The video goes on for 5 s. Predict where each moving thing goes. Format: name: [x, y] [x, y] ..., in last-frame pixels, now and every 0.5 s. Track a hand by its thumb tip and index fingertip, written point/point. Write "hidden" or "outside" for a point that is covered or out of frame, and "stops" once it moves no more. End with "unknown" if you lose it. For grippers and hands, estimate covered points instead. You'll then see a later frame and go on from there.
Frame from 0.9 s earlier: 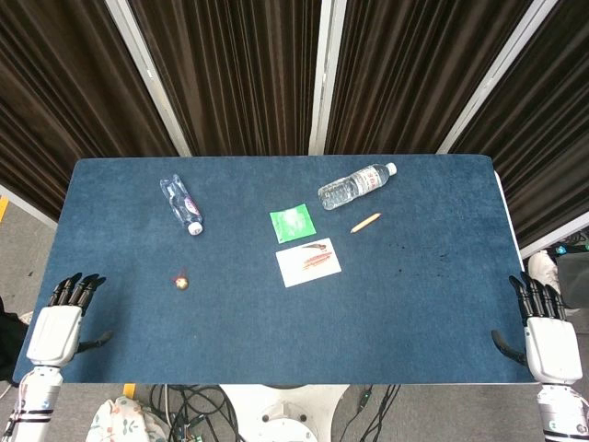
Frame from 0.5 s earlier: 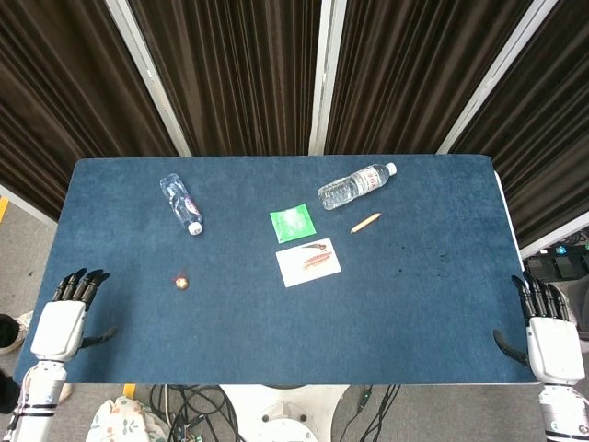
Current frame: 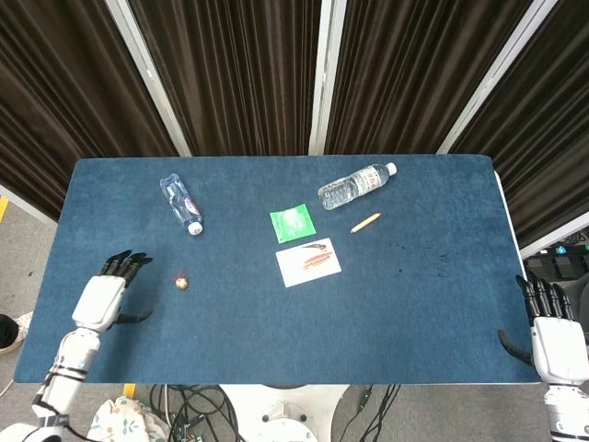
small gold bell with red string: [181, 282] [181, 282] [181, 282] [181, 282] [181, 282] [182, 282] [183, 282] [183, 282] [184, 282] [183, 279] [170, 270]
left robot hand: [152, 312]/[152, 260] [176, 300]/[180, 262] [178, 295]/[182, 265] [180, 291]/[183, 270] [181, 287]/[181, 273] [182, 285]/[182, 274] [181, 285]/[180, 274] [181, 283]/[179, 276] [181, 283]/[179, 277] [179, 281]/[177, 276] [170, 273]/[167, 268]

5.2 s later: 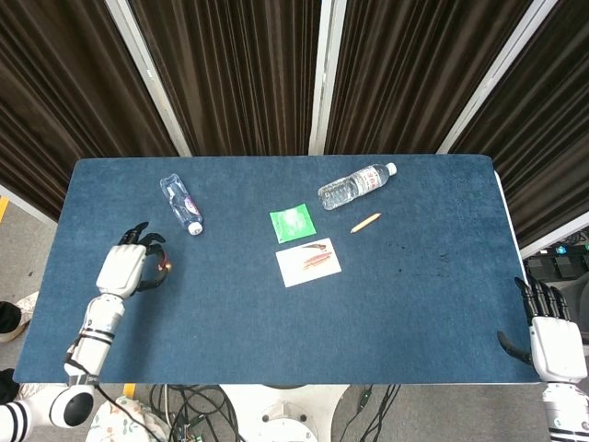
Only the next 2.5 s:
small gold bell with red string: [166, 266] [152, 257] [150, 260] [168, 274] [188, 291] [191, 289]
left robot hand: [166, 270]/[163, 264] [151, 262]/[148, 257] [148, 263]/[145, 259] [167, 277]/[163, 273] [186, 292]/[184, 288] [189, 290]/[186, 285]

